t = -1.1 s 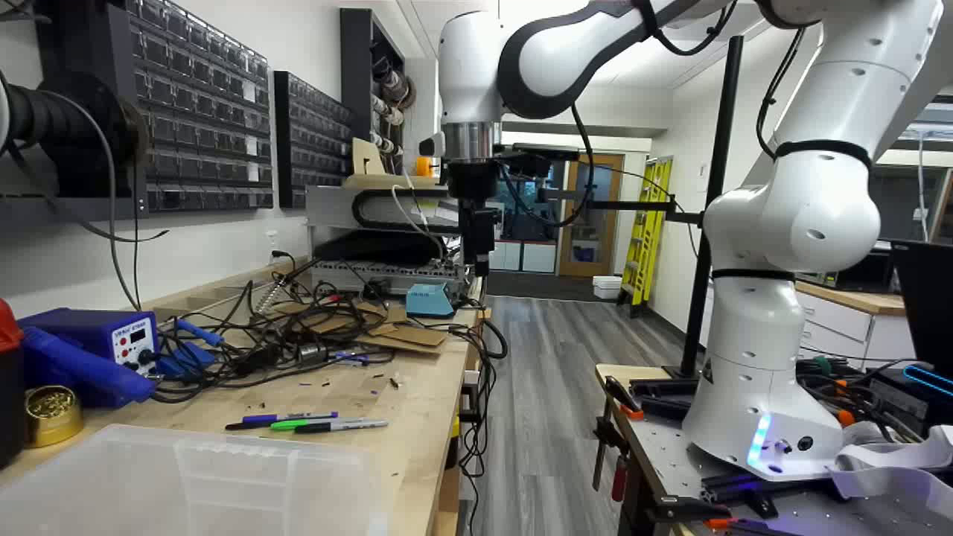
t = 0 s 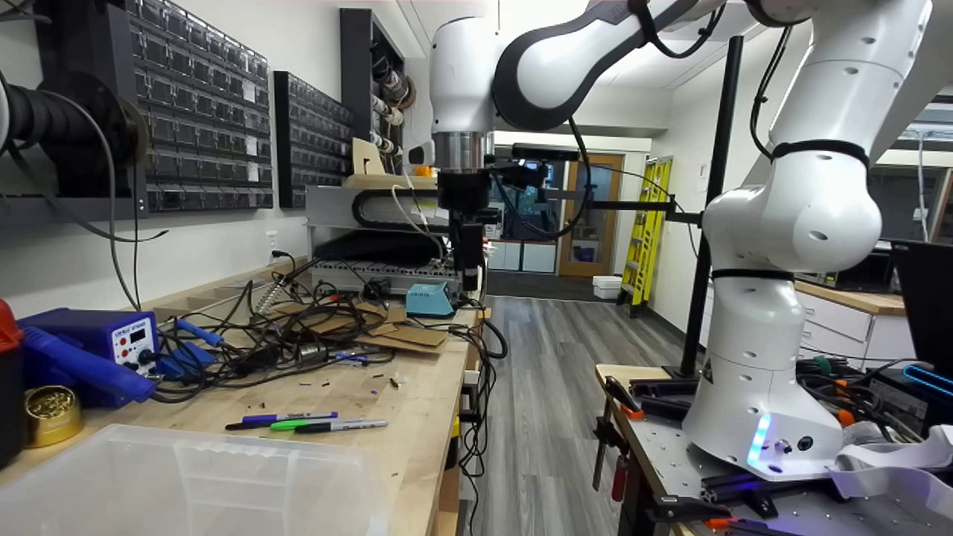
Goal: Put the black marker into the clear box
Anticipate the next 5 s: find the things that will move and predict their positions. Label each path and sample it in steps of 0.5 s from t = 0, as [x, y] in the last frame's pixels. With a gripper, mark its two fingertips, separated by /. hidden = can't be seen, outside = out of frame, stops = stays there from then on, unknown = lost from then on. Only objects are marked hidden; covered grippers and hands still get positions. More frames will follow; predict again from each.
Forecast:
black marker with gray barrel: [340, 426] [340, 426] [340, 426] [340, 426] [340, 426] [340, 426] [340, 426] [340, 426] [340, 426] [335, 414] [326, 395]
green marker: [314, 423] [314, 423] [314, 423] [314, 423] [314, 423] [314, 423] [314, 423] [314, 423] [314, 423] [316, 412] [319, 393]
gripper: [460, 269]/[470, 287] [422, 299]/[430, 322] [385, 329]/[387, 356] [378, 331]/[379, 358] [381, 347]/[382, 375] [372, 370]/[372, 401] [374, 395]/[374, 428] [380, 403]/[377, 434] [385, 414]/[382, 433] [377, 418]/[376, 422] [365, 394]/[365, 398]

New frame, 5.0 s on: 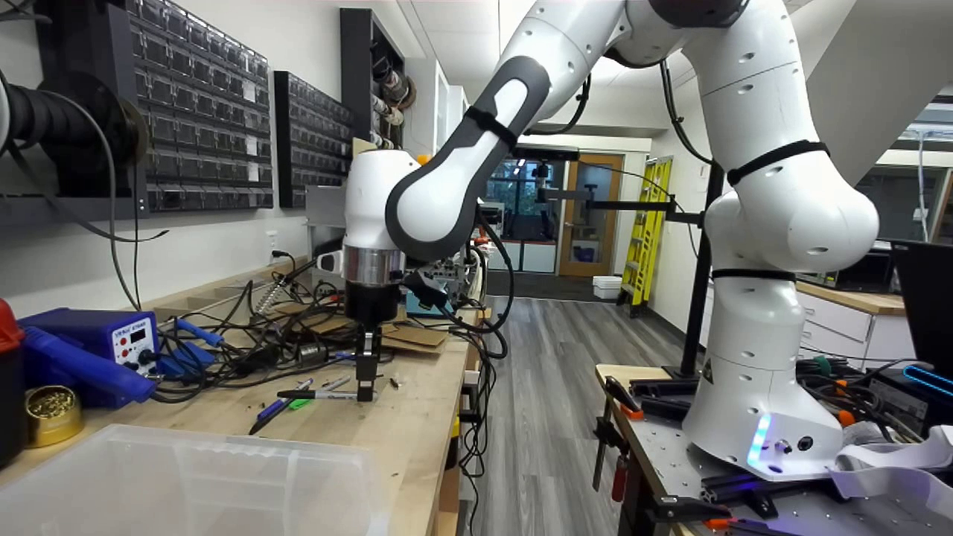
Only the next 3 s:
black marker with gray barrel: [326, 395] [307, 358] [262, 357] [215, 390] hidden hidden hidden
gripper: [365, 394]/[365, 398] [348, 362]/[348, 365] [318, 361]/[317, 363] [276, 392]/[273, 396] [258, 459]/[253, 465] [263, 472]/[247, 500] [255, 396]/[217, 429]

